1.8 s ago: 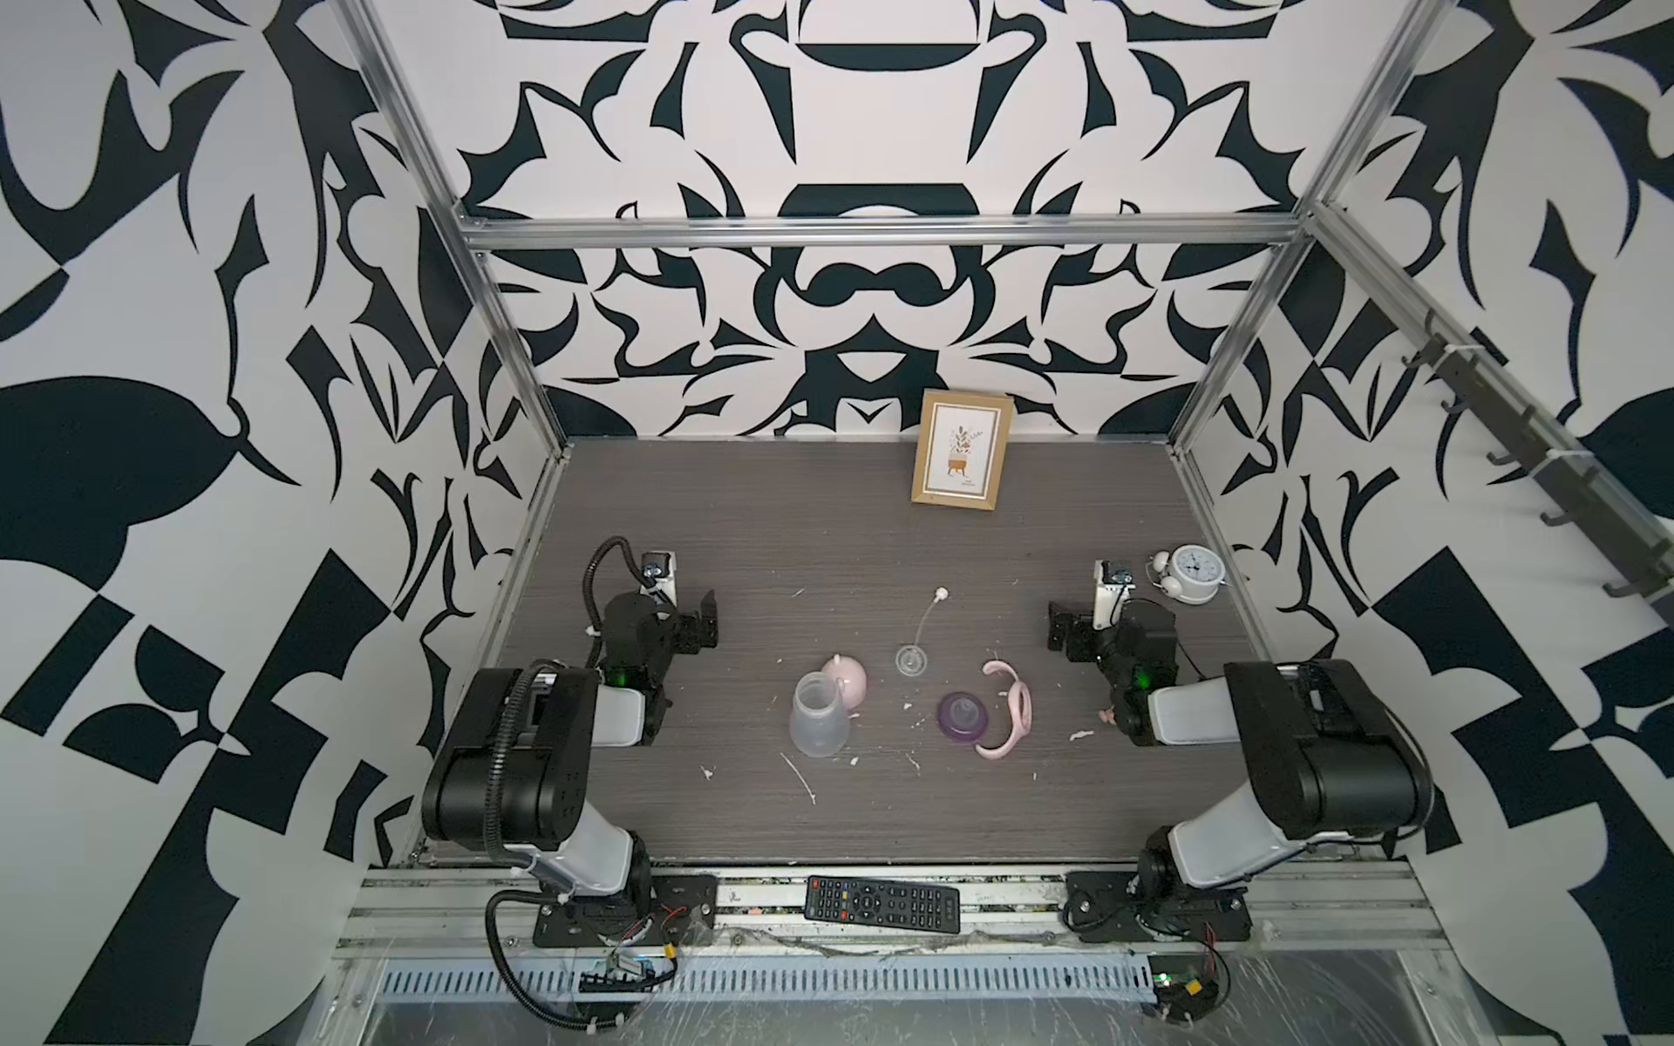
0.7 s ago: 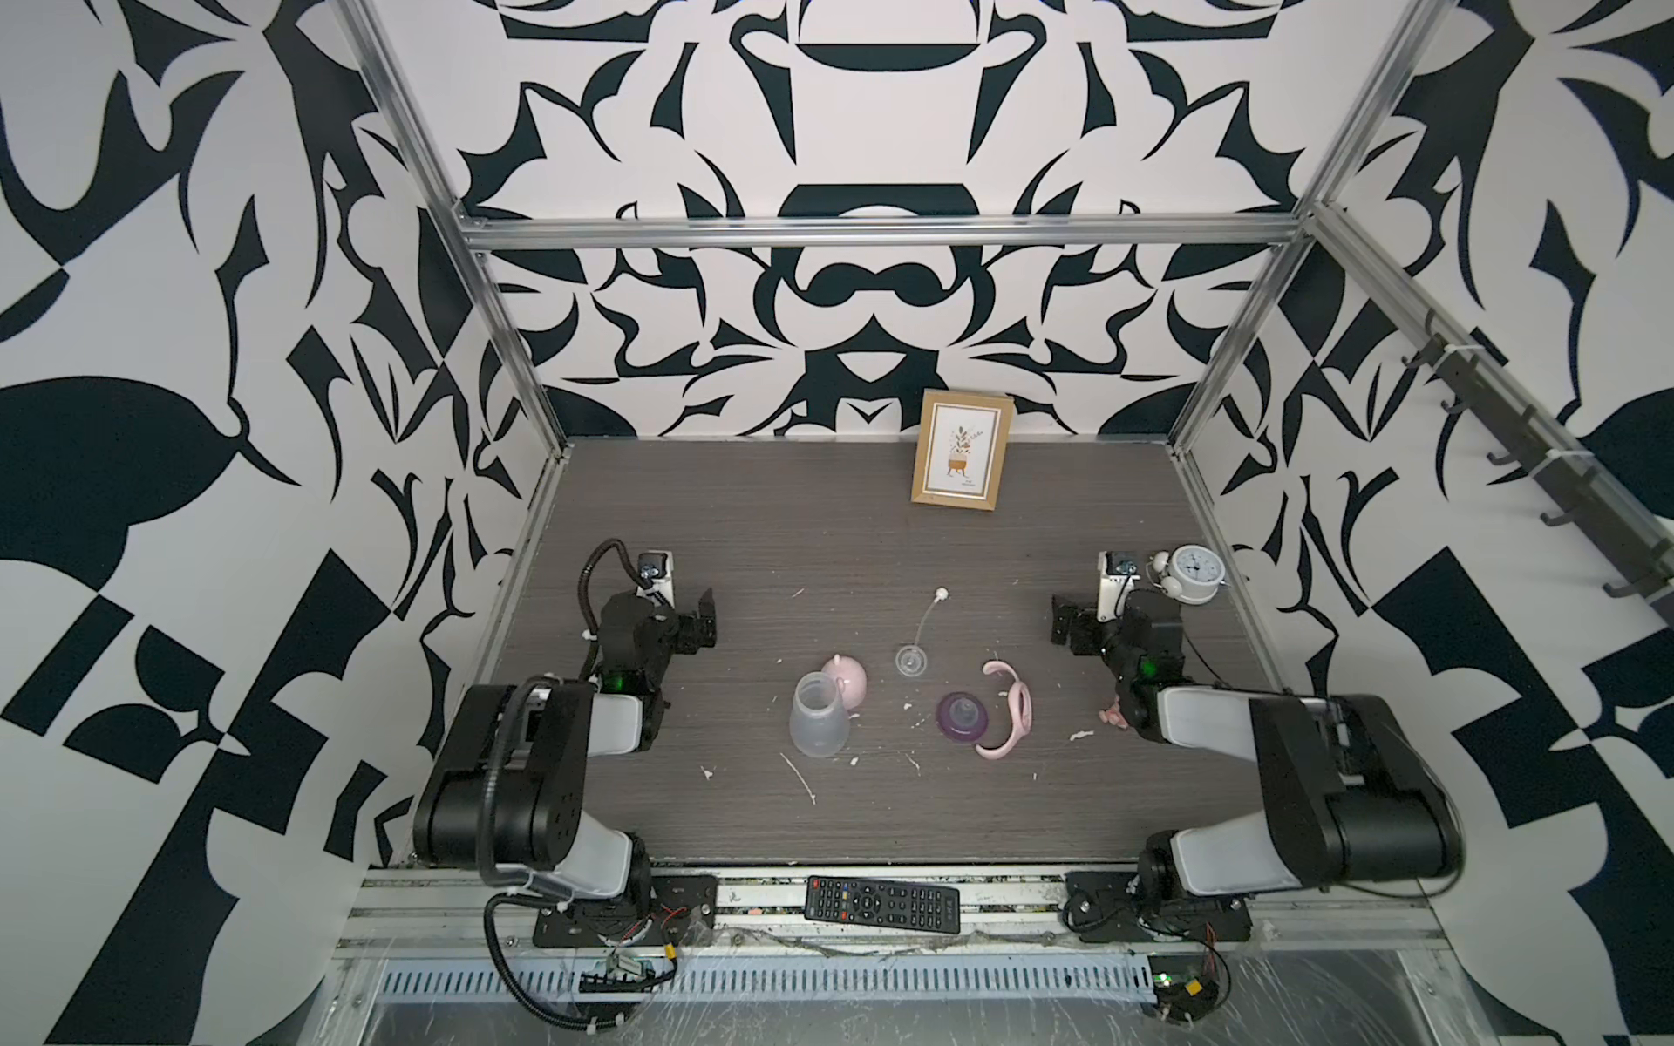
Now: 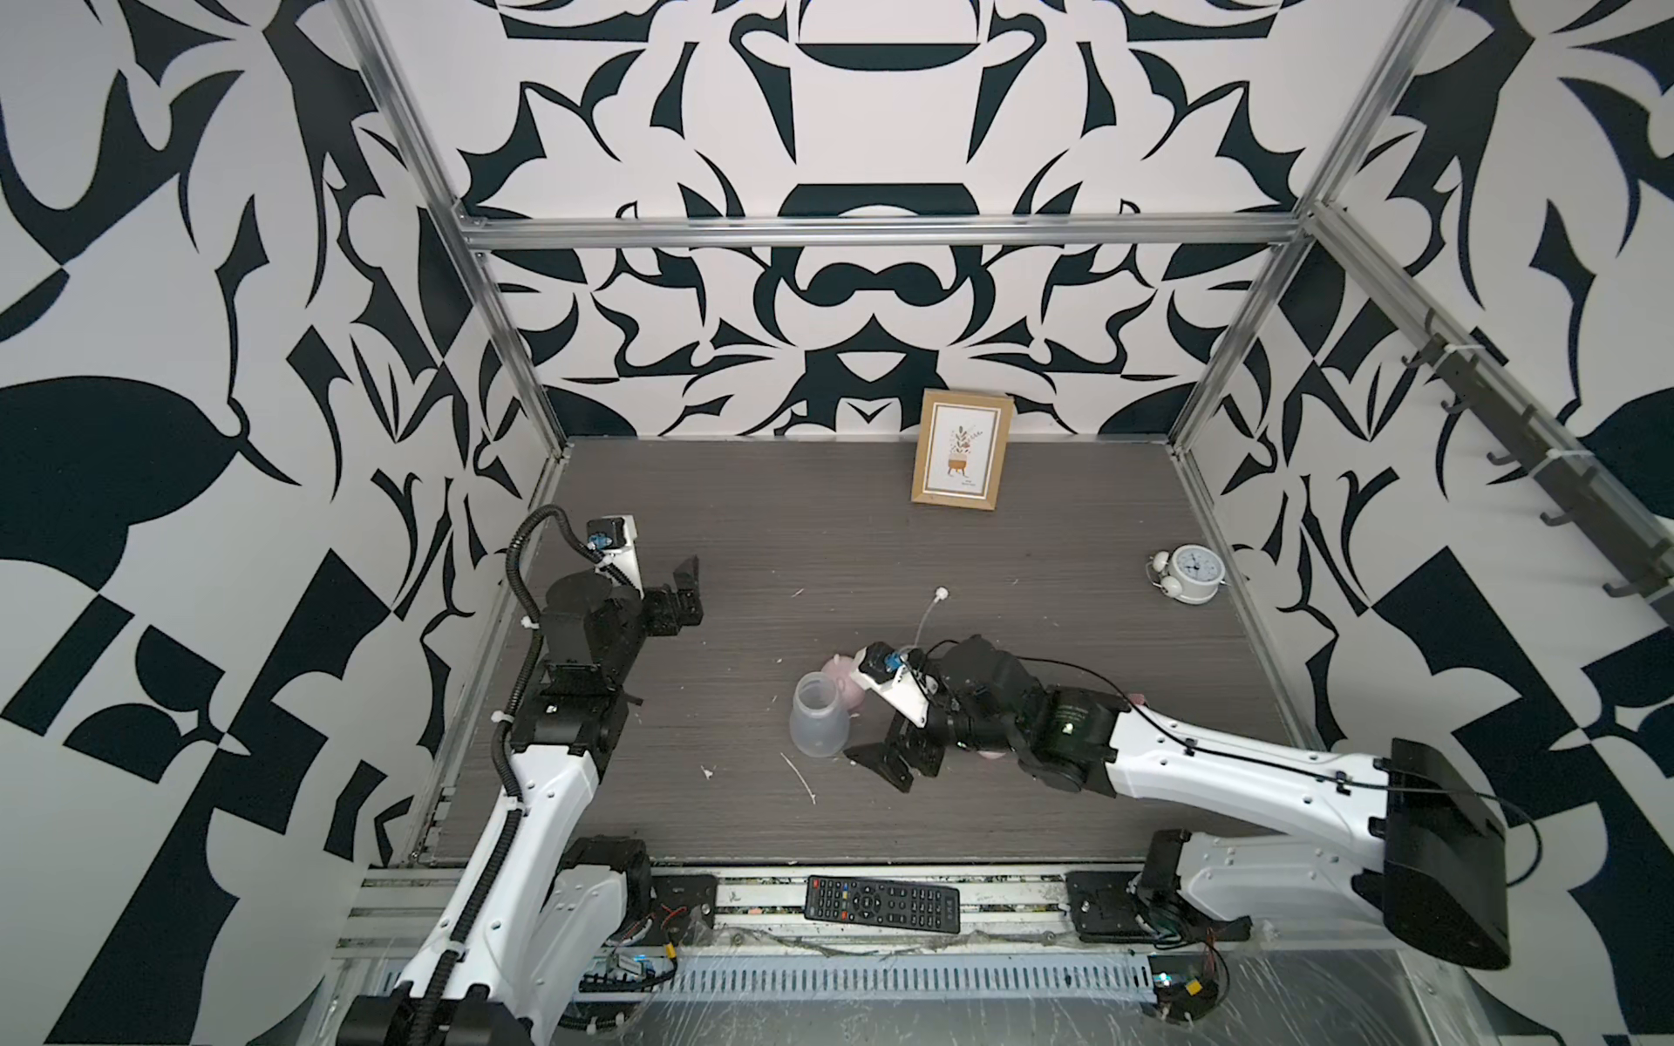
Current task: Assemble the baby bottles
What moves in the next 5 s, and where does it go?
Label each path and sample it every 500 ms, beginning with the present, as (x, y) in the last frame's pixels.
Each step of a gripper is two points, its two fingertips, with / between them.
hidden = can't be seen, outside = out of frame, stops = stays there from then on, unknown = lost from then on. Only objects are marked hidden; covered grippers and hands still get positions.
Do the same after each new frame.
clear baby bottle body: (819, 714) (819, 714) (819, 714) (825, 698) (840, 662) (868, 588) (858, 590) (854, 595) (859, 588) (863, 580) (865, 572)
left gripper: (693, 557)/(683, 573) (692, 566)/(679, 580) (691, 574)/(676, 588) (710, 580)/(693, 594) (748, 584)/(737, 605) (814, 588)/(840, 637) (840, 592)/(873, 636) (849, 592)/(881, 631) stops
right gripper: (858, 711)/(847, 753) (840, 703)/(826, 745) (823, 694)/(804, 738) (824, 676)/(802, 715) (841, 642)/(817, 672) (872, 569)/(849, 591) (861, 572)/(840, 591) (859, 579)/(838, 595) (867, 570)/(845, 587) (874, 560)/(851, 578) (878, 551)/(854, 570)

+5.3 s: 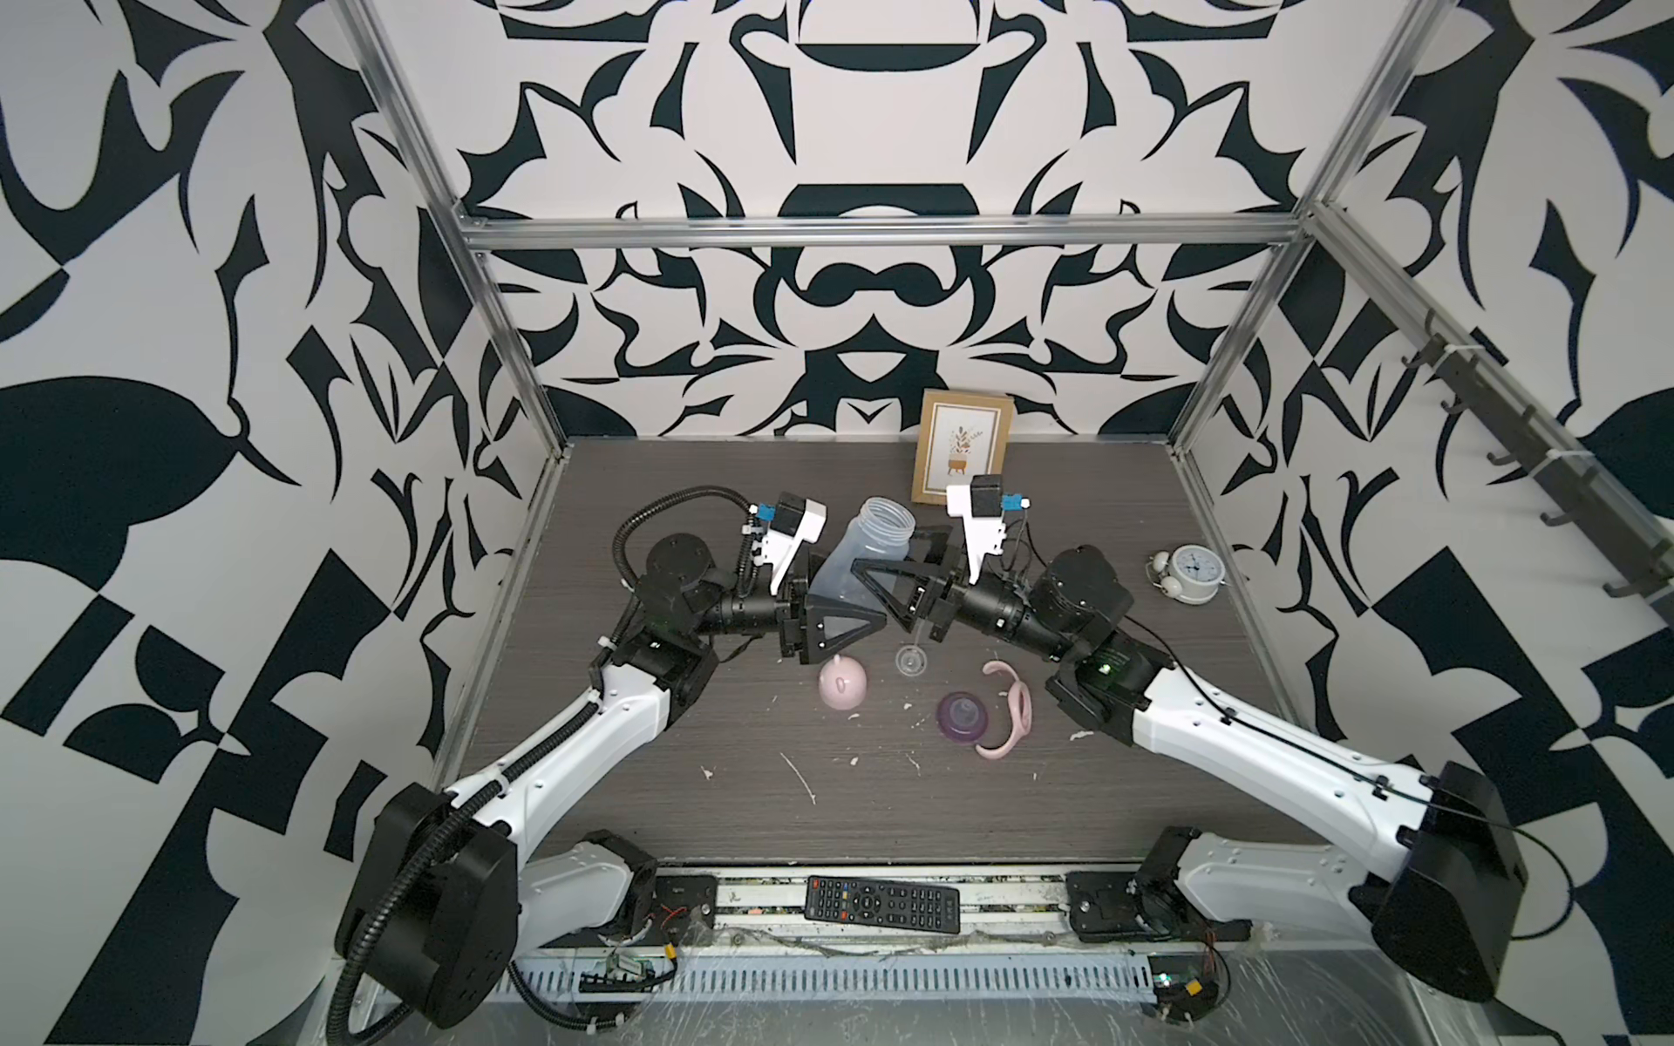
clear baby bottle body: (863, 567) (827, 554) (806, 578) (799, 580) (802, 588) (822, 607) (842, 613) (851, 605) (853, 597) (854, 584) (849, 567)
pink handle ring: (1010, 709) (1010, 709) (1010, 709) (1010, 709) (1006, 693) (986, 611) (913, 559) (883, 561) (877, 562) (869, 556) (857, 545)
left gripper: (853, 586)/(887, 620) (819, 573)/(855, 594) (798, 594)/(834, 615) (793, 596)/(830, 617) (797, 603)/(834, 626) (815, 621)/(851, 652) (836, 625)/(870, 662) (845, 617)/(878, 653) (847, 613)/(879, 650) (847, 603)/(879, 639) (842, 586)/(876, 618)
right gripper: (876, 547)/(853, 565) (968, 581)/(916, 607) (1023, 690)/(1002, 724) (1010, 714)/(993, 744) (1009, 715)/(998, 732) (1000, 632)/(988, 643) (940, 566)/(927, 574) (918, 565)/(907, 575) (918, 569)/(908, 580) stops

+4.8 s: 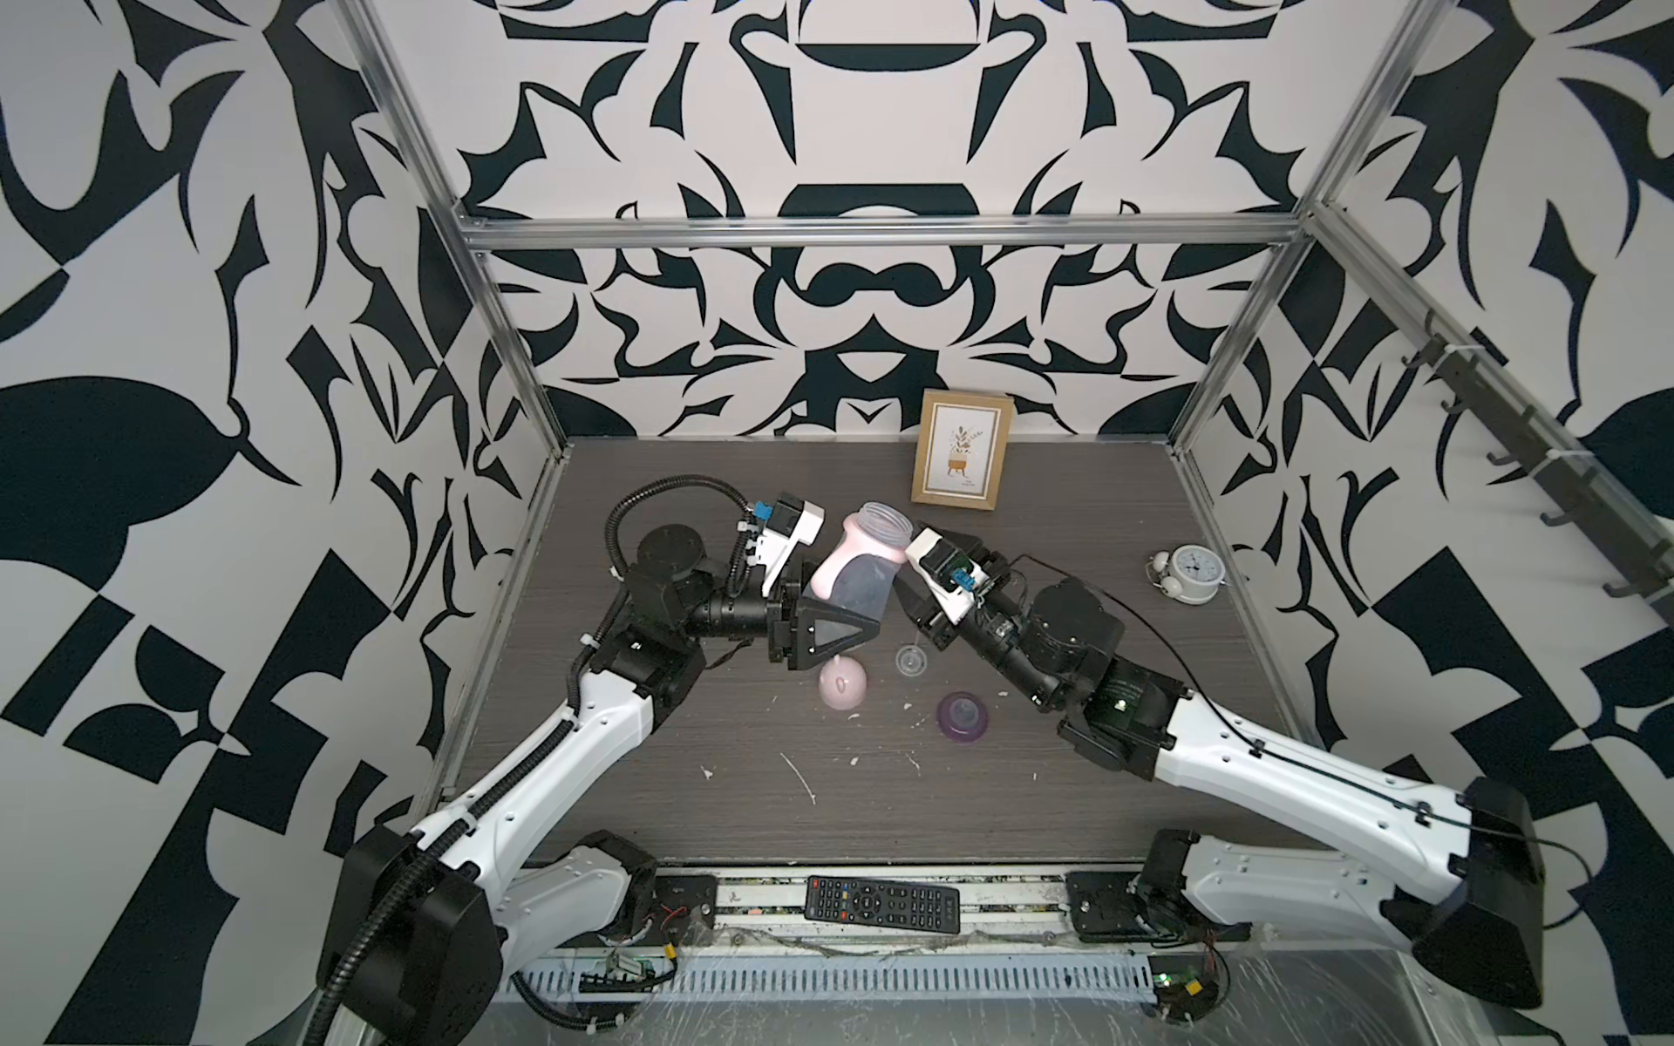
clear baby bottle body: (855, 573) (836, 557) (806, 578) (788, 596) (792, 605) (808, 623) (822, 627) stops
pink handle ring: (863, 549) (844, 535) (816, 557) (800, 575) (802, 584) (819, 605) (832, 609) stops
clear nipple with weighted straw: (916, 646) (916, 646) (916, 646) (916, 646) (914, 639) (908, 600) (891, 543) (856, 551) (841, 539) stops
left gripper: (847, 591)/(879, 628) (832, 577)/(871, 600) (806, 597)/(849, 615) (790, 613)/(834, 631) (791, 619)/(835, 640) (805, 633)/(847, 654) (813, 638)/(855, 656) stops
right gripper: (905, 570)/(895, 581) (932, 588)/(910, 602) (929, 625)/(914, 642) (918, 644)/(908, 659) (915, 639)/(904, 649) (912, 592)/(902, 602) (900, 528)/(892, 539) (868, 526)/(860, 538) (858, 525)/(850, 536) stops

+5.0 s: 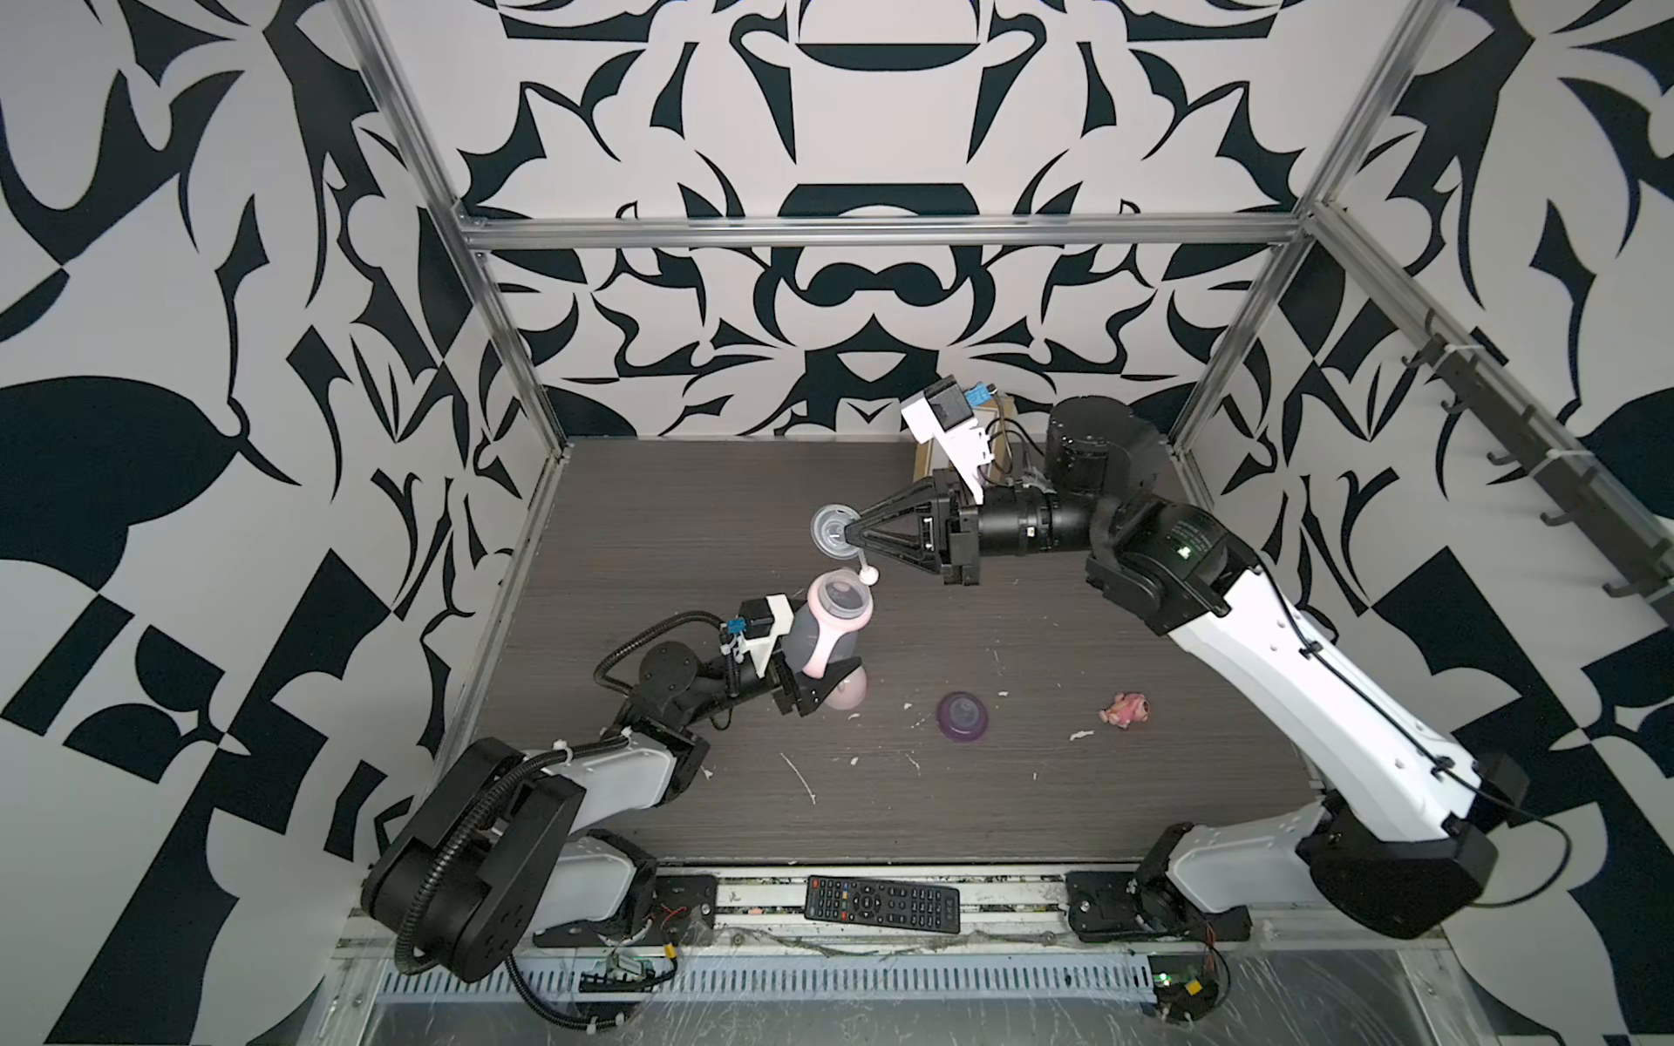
clear nipple with weighted straw: (840, 539) (831, 557) (831, 579) (834, 591) (834, 594) (832, 594) (823, 596) (819, 610) (822, 615) (823, 617) (835, 621)
purple screw collar: (963, 714) (963, 714) (963, 714) (963, 714) (963, 714) (963, 714) (963, 714) (963, 714) (963, 714) (963, 714) (940, 670)
left gripper: (816, 641)/(861, 659) (814, 639)/(859, 657) (812, 638)/(857, 656) (811, 638)/(855, 656) (811, 638)/(858, 656) (811, 638)/(858, 654) (798, 636)/(846, 656) (782, 641)/(837, 668) (780, 644)/(834, 672) (782, 645)/(834, 674) (794, 652)/(844, 682)
right gripper: (853, 523)/(845, 536) (842, 544)/(836, 556) (840, 571)/(835, 582) (842, 586)/(837, 596) (855, 570)/(853, 586) (858, 567)/(853, 588) (926, 620)/(931, 648) (926, 689)/(947, 733) (924, 698)/(947, 740) (930, 700)/(949, 738) (914, 661)/(928, 697)

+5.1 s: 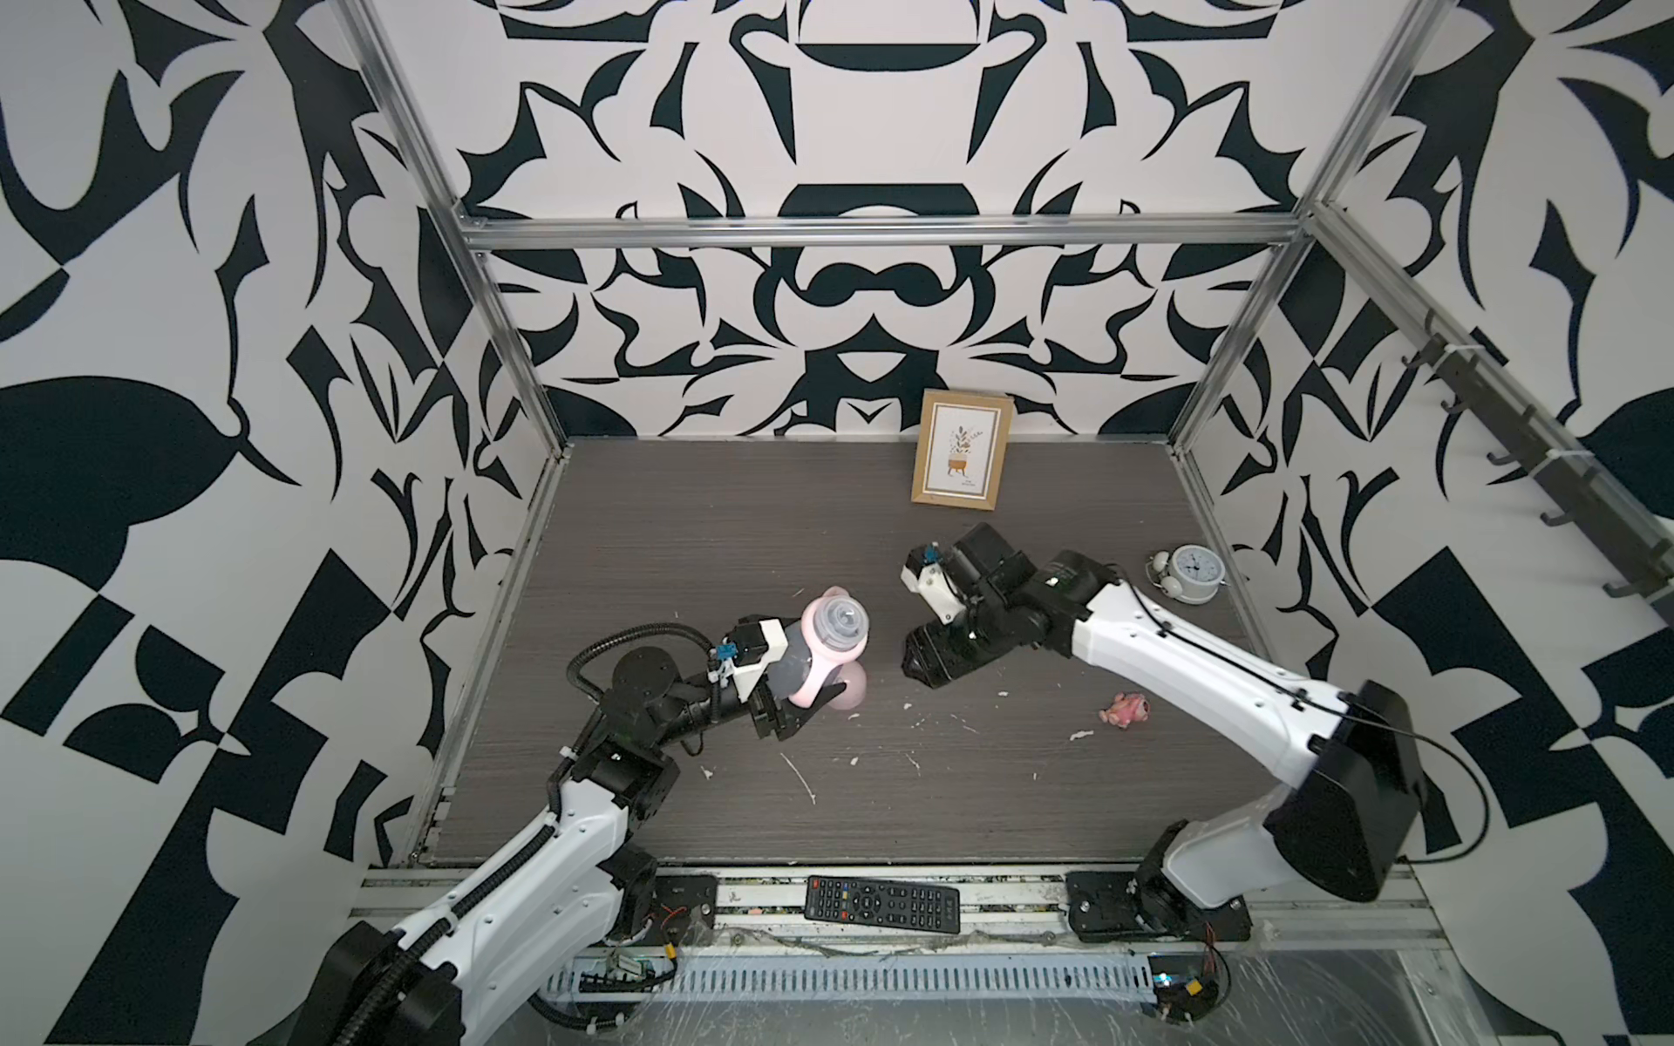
clear baby bottle body: (816, 656) (827, 667) (829, 669) (829, 669) (827, 670) (827, 672) (827, 672) (811, 656) (777, 633) (758, 607) (814, 641)
pink handle ring: (829, 643) (840, 656) (842, 662) (842, 662) (842, 665) (842, 667) (842, 667) (829, 653) (795, 630) (777, 607) (834, 639)
clear nipple with weighted straw: (840, 622) (855, 635) (871, 640) (874, 639) (874, 641) (874, 645) (874, 646) (862, 632) (829, 615) (813, 599) (873, 624)
purple screw collar: (931, 654) (916, 601) (876, 643) (876, 641) (873, 644) (871, 648) (871, 649) (857, 635) (821, 617) (803, 599) (856, 629)
left gripper: (798, 654)/(847, 685) (813, 662)/(855, 703) (816, 664)/(855, 711) (816, 664)/(855, 714) (816, 664)/(855, 715) (814, 664)/(853, 719) (813, 664)/(850, 719) (798, 628)/(814, 699) (758, 609)/(787, 664) (732, 578)/(772, 638) (806, 610)/(829, 675)
right gripper: (908, 646)/(921, 683) (910, 586)/(897, 625) (884, 620)/(869, 679) (886, 617)/(870, 673) (883, 618)/(868, 675) (877, 622)/(868, 677) (876, 622)/(868, 677) (860, 607)/(853, 659) (811, 599)/(845, 630) (787, 575)/(827, 620) (900, 573)/(903, 594)

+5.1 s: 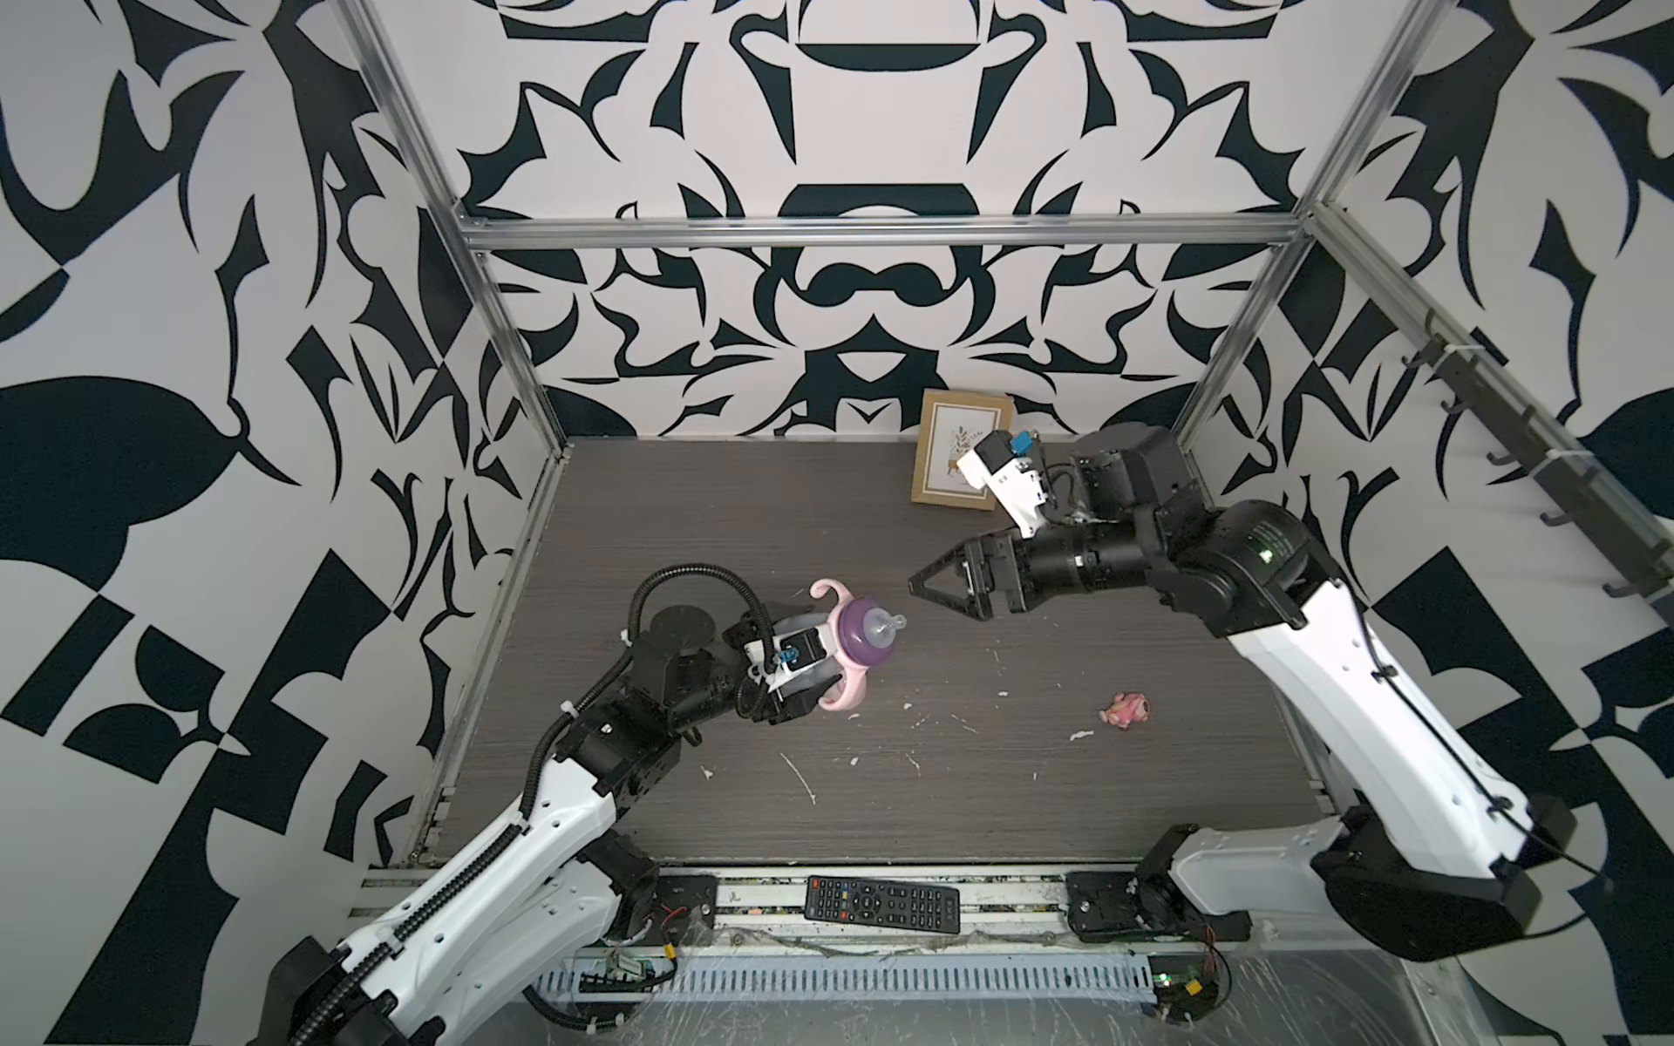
clear baby bottle body: (821, 646) (841, 674) (847, 680) (847, 679) (847, 677) (842, 676) (829, 653) (812, 613) (816, 609) (827, 625) (848, 671)
pink handle ring: (842, 643) (862, 672) (865, 678) (863, 679) (862, 676) (858, 672) (847, 648) (833, 609) (837, 607) (848, 624) (867, 666)
clear nipple with weighted straw: (882, 628) (897, 647) (899, 652) (895, 654) (897, 653) (894, 652) (884, 632) (872, 597) (881, 598) (895, 613) (914, 649)
purple screw collar: (863, 633) (885, 652) (888, 657) (885, 659) (886, 659) (883, 657) (873, 637) (859, 601) (863, 601) (874, 617) (896, 656)
left gripper: (816, 615)/(837, 680) (831, 645)/(841, 715) (834, 651)/(842, 722) (834, 651)/(842, 722) (833, 649)/(842, 721) (828, 641)/(841, 718) (818, 619)/(834, 691) (807, 587)/(826, 644) (803, 583)/(831, 640) (810, 596)/(838, 659) (832, 635)/(848, 711)
right gripper: (916, 573)/(913, 591) (916, 642)/(900, 696) (889, 634)/(877, 704) (881, 630)/(870, 697) (892, 630)/(876, 690) (890, 627)/(875, 685) (877, 609)/(866, 656) (863, 567)/(860, 594) (881, 535)/(877, 554) (897, 543)/(891, 573) (910, 611)/(900, 680)

